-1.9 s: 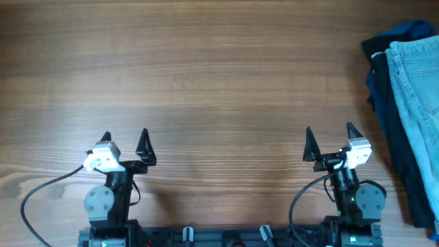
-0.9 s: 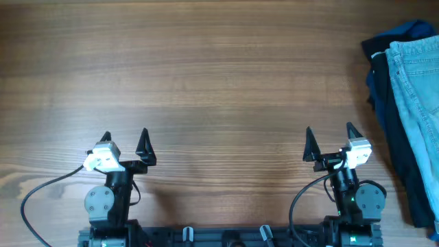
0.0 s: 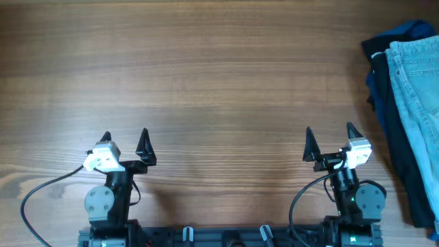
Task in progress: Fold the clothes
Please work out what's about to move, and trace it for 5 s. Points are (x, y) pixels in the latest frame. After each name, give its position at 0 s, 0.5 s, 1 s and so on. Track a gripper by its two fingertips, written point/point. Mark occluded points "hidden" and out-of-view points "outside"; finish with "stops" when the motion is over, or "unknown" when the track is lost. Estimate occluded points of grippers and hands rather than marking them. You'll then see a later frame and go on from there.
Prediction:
robot's right gripper: (309, 128)/(346, 124) (312, 127)/(349, 124) (311, 126)/(338, 126) (321, 122)/(330, 125) (337, 91)/(365, 101) (350, 30)/(388, 42) (370, 46)/(409, 49) (382, 58)/(419, 60) (384, 60)/(421, 61) (389, 66)/(416, 66) (402, 64)/(408, 65)

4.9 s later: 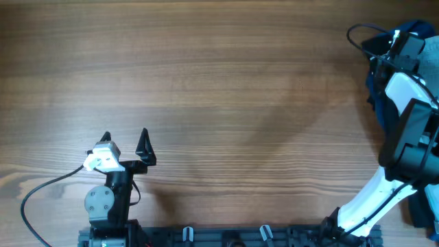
light blue denim shorts: (424, 110) (428, 112) (429, 112) (426, 103) (388, 86) (278, 102) (239, 108) (224, 111) stops
robot's right gripper: (397, 65)/(408, 66) (418, 54)/(421, 55) (414, 53)/(416, 54) (417, 31)/(418, 32) (305, 15)/(307, 15) (192, 66)/(193, 66) (152, 92)/(174, 84) (285, 74)/(313, 87) (289, 112)/(319, 125) (297, 120)/(324, 136) (293, 125)/(318, 140)

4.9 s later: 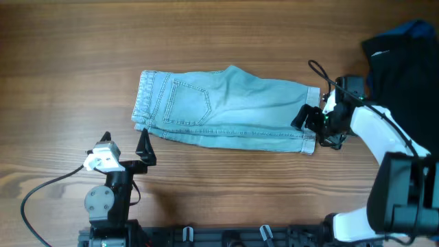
light blue denim shorts: (224, 111) (221, 110) (228, 110) (242, 107) (224, 107) (213, 107) (206, 107) (195, 109) (190, 111) stops
robot's right gripper: (293, 124)/(319, 140) (298, 126)/(307, 131) (316, 126)/(317, 127) (329, 99)/(329, 99) (249, 86)/(249, 86) (200, 97)/(200, 97) (181, 102)/(181, 102) (171, 97)/(171, 97) (148, 105)/(174, 106) (224, 96)/(251, 100) (215, 115)/(239, 122)

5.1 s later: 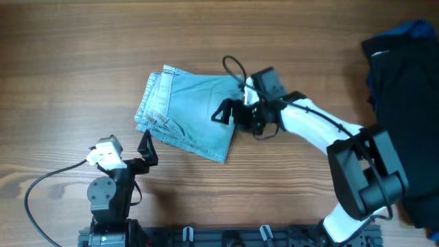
light blue denim shorts: (190, 112) (189, 113) (193, 112) (239, 113) (242, 110) stops
robot's left gripper: (115, 136)/(147, 132) (115, 136)/(147, 132) (115, 136)/(147, 132) (115, 136)/(147, 132) (115, 136)/(147, 132) (136, 128)/(163, 132) (164, 97)/(194, 102) (198, 104)/(224, 102) (201, 110)/(225, 109) (210, 112)/(226, 111) (218, 108)/(218, 108)
robot's right gripper: (213, 119)/(236, 127) (205, 124)/(227, 132) (227, 127)/(227, 127) (277, 120)/(277, 120) (244, 96)/(272, 95) (255, 89)/(286, 93) (296, 75)/(327, 85) (296, 82)/(327, 90) stops

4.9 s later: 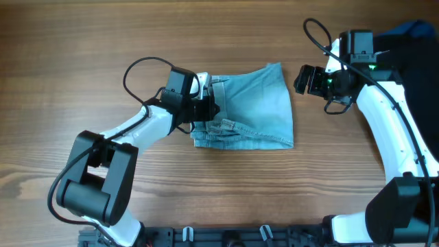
robot's left gripper: (218, 109)/(218, 109) (218, 102)/(218, 102) (209, 107)/(209, 107) (198, 108)/(214, 107) (206, 100)/(221, 101) (223, 119)/(226, 119) (222, 108)/(226, 108) (221, 123)/(225, 123) (220, 133)/(221, 132) (220, 98)/(227, 98) (207, 92)/(213, 92)
robot's right gripper: (296, 84)/(327, 92) (296, 85)/(327, 93) (296, 87)/(327, 95) (296, 88)/(327, 96) (292, 83)/(313, 89) (294, 82)/(306, 86) (293, 78)/(303, 82) (249, 72)/(249, 72) (244, 74)/(244, 74) (249, 82)/(249, 82) (251, 127)/(251, 127)

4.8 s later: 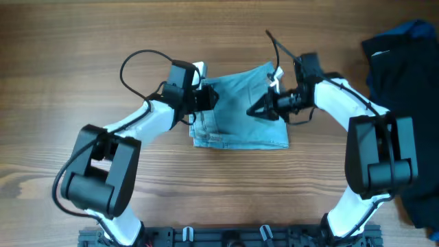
light blue denim shorts: (239, 109) (234, 107) (233, 107) (230, 108) (228, 109) (225, 110) (225, 110) (225, 110) (230, 111) (245, 103) (173, 58)
robot's left gripper: (211, 96)/(217, 95) (204, 98)/(210, 97) (216, 137)/(222, 136) (195, 121)/(206, 120) (198, 117)/(212, 115) (198, 117)/(216, 114) (184, 98)/(207, 96) (175, 97)/(202, 97) (190, 103)/(206, 103) (210, 97)/(211, 97) (144, 56)/(145, 56)
robot's right gripper: (248, 115)/(248, 115) (251, 125)/(251, 125) (251, 121)/(251, 121) (247, 104)/(248, 104) (250, 81)/(252, 82) (257, 79)/(260, 82) (279, 76)/(298, 87) (280, 92)/(302, 101) (280, 93)/(302, 102) (280, 94)/(302, 103) (280, 96)/(302, 106)

